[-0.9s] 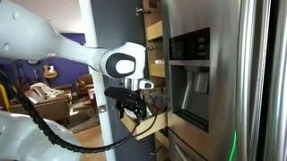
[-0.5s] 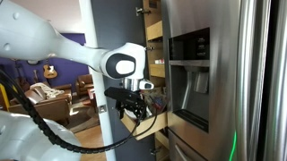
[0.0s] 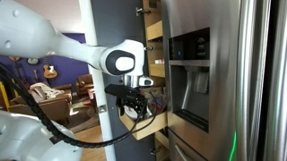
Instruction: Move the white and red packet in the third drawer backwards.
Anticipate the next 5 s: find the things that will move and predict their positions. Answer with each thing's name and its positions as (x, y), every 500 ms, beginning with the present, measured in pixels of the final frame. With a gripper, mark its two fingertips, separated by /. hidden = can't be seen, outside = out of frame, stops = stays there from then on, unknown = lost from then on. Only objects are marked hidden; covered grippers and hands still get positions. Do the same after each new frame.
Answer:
white and red packet: (134, 105) (134, 105) (134, 105) (134, 105) (134, 105) (134, 105) (134, 105) (134, 104) (134, 99) (134, 91) (139, 84)
gripper: (139, 123)/(123, 117) (138, 88)/(123, 89) (141, 79)/(127, 82) (143, 81)/(129, 84) (142, 82)/(129, 84) (142, 86)/(130, 88) (140, 93)/(135, 94) (135, 91)/(135, 92) (132, 86)/(132, 86) (132, 77)/(131, 77) (136, 67)/(136, 67)

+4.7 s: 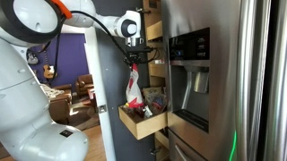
white and red packet: (134, 87) (143, 82) (153, 77) (153, 82) (152, 87) (152, 91) (155, 92) (159, 92) (160, 93) stops
light wooden drawer: (145, 118) (145, 118) (145, 118) (145, 118) (145, 118) (145, 118) (147, 117) (149, 116) (152, 115) (155, 114) (156, 114)
gripper: (133, 72)/(132, 72) (141, 64)/(140, 64) (149, 60)/(149, 60) (152, 64)/(152, 64) (150, 71)/(149, 71) (151, 75)/(151, 75) (156, 76)/(156, 76) (158, 76)/(157, 76) (157, 79)/(157, 79) (155, 73)/(151, 78) (145, 74)/(134, 79)

